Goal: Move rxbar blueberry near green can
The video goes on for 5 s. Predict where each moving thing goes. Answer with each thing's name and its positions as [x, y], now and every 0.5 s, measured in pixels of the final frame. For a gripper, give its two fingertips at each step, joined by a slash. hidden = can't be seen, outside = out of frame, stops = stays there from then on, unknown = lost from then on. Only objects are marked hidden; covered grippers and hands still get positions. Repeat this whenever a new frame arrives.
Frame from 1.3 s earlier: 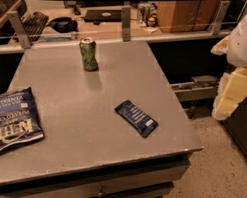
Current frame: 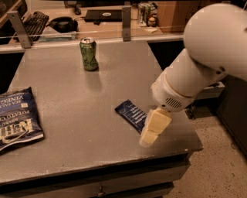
dark blue RXBAR snack bar: [137, 118] [137, 118] [136, 120] [135, 119] [137, 109] [136, 96] [130, 84] [121, 78] [110, 70] [112, 73] [113, 74]
white robot gripper with yellow fingers: [144, 144]/[153, 88] [134, 145]/[143, 99] [129, 139]/[136, 108] [128, 129]/[133, 112] [130, 117]/[133, 103] [131, 102]/[133, 91] [125, 90]/[127, 80] [116, 83]/[118, 74] [105, 76]/[108, 67] [105, 75]/[109, 66] [118, 74]/[122, 59]

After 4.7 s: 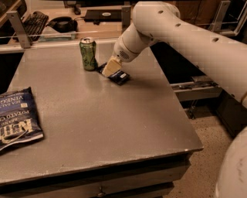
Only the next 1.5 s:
white robot gripper with yellow fingers: [106, 75]/[110, 65] [123, 74]/[128, 56] [141, 74]/[147, 46] [153, 74]/[159, 39]

